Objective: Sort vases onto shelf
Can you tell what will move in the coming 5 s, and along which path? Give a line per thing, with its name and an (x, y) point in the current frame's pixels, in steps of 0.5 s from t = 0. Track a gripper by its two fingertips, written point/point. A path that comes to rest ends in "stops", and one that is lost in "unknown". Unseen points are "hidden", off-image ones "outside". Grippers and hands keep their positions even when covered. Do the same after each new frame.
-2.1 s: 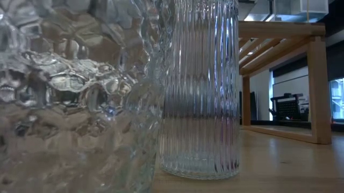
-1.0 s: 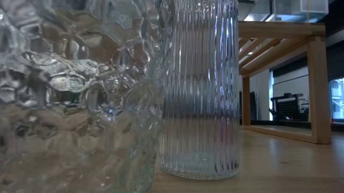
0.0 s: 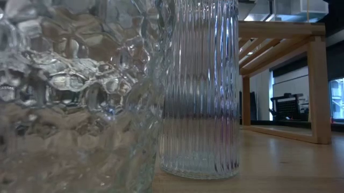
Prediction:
smooth clear glass vase: hidden hidden hidden hidden hidden hidden hidden hidden (249, 12) (243, 15) (242, 14)
black robot gripper: outside outside outside outside outside outside outside outside (261, 12)/(239, 8) (254, 13)/(233, 9) (254, 11)/(230, 7)

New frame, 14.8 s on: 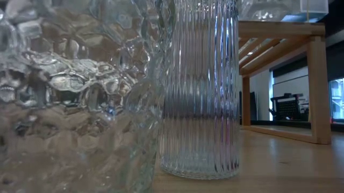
grid-textured glass vase: (269, 9) (269, 9) (265, 10) (261, 10) (257, 10) stops
black robot gripper: outside outside outside (281, 12)/(238, 11) (278, 19)/(235, 17) (280, 17)/(230, 15) outside outside outside outside outside

